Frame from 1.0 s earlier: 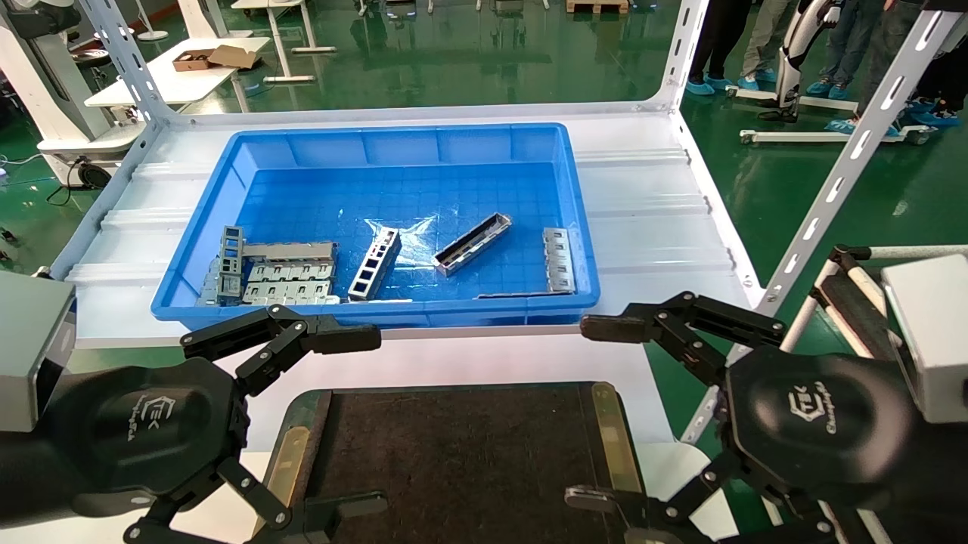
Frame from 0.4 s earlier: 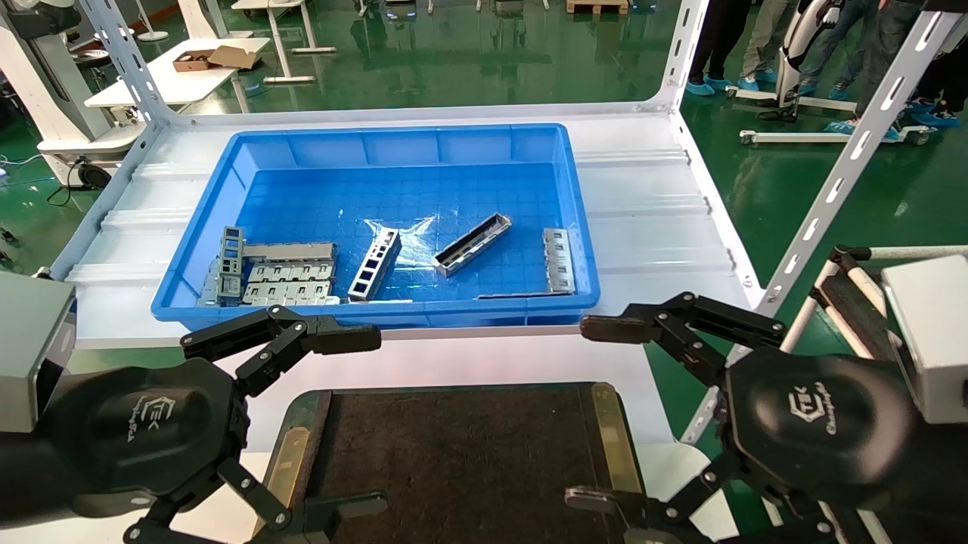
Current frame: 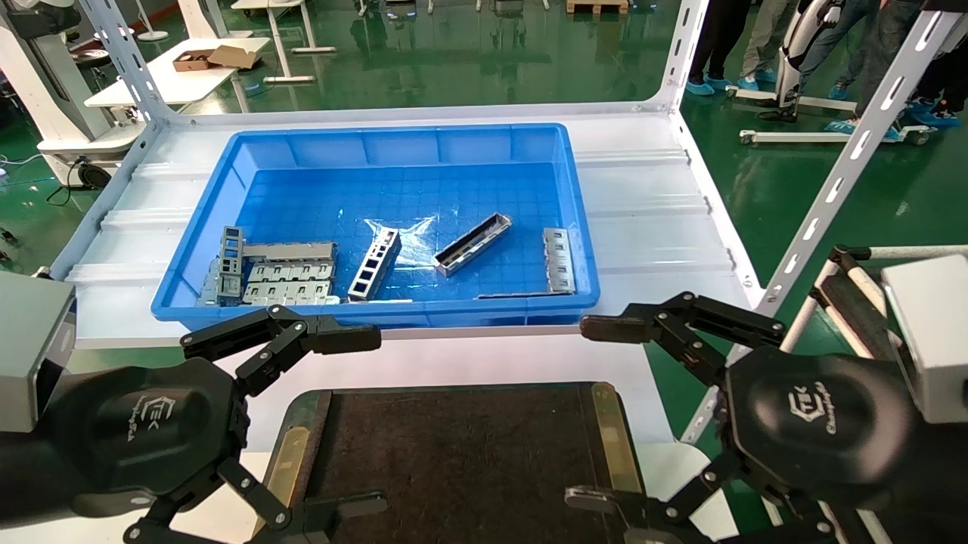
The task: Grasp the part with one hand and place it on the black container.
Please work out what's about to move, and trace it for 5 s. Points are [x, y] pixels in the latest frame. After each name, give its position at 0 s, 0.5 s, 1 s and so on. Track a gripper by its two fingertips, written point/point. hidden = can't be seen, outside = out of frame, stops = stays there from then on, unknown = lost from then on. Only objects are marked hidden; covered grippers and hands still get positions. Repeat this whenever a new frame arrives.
long metal channel bracket: [472, 243] [472, 243] [472, 243] [472, 243] [472, 243] [472, 243] [472, 243] [484, 227] [495, 210] [533, 193] [563, 309]
robot's left gripper: [362, 490]/[361, 355] [408, 421]/[393, 311] [476, 309]/[448, 235] [503, 259]/[471, 204] [500, 253]/[466, 209] [488, 255]/[453, 215] [480, 257]/[451, 224] [475, 250]/[460, 234] [491, 226]/[482, 217] [524, 203]/[515, 191] [541, 324]/[535, 307]
robot's right gripper: [581, 498]/[580, 325] [581, 498]/[580, 325] [581, 498]/[580, 325] [581, 498]/[580, 325] [581, 498]/[580, 325] [579, 496]/[579, 326] [566, 474]/[568, 339] [551, 435]/[553, 367] [547, 408]/[548, 390] stops

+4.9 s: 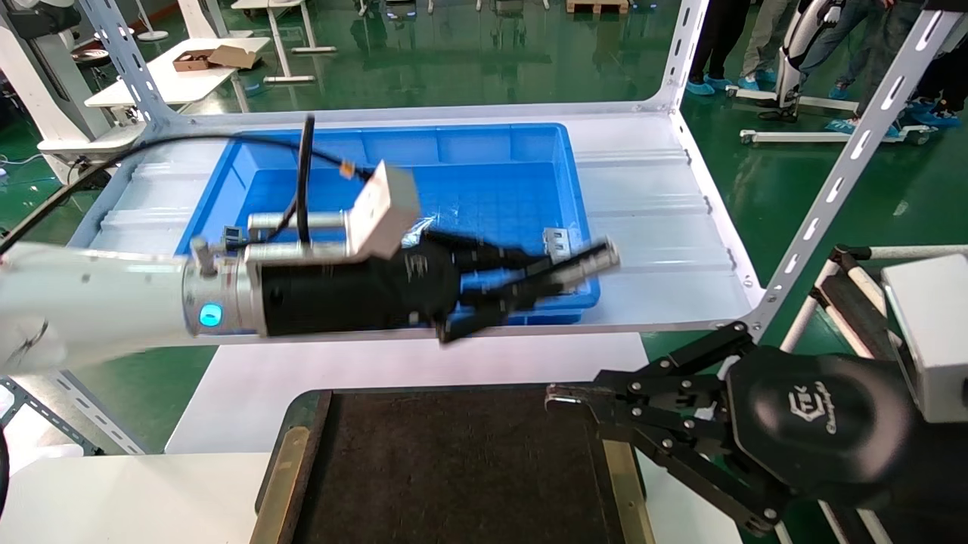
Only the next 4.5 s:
long metal channel bracket: [567, 272] [546, 456] [495, 473] [460, 451] [459, 440] [459, 437] [460, 441] stops
robot's left gripper: [541, 289]/[534, 273] [525, 456]/[519, 438] [484, 492]/[475, 480] [463, 457]/[452, 453] [463, 437]/[452, 438] [458, 442]/[447, 443] [461, 444]/[447, 446] [470, 431]/[444, 433] [494, 443]/[451, 431] [501, 486]/[458, 448]
robot's right gripper: [547, 403]/[547, 395] [547, 403]/[547, 395] [547, 403]/[547, 395] [547, 404]/[547, 395] [547, 404]/[547, 395] [547, 404]/[547, 395] [547, 408]/[548, 391] [551, 436]/[553, 367] [567, 476]/[569, 338] [579, 496]/[579, 326]

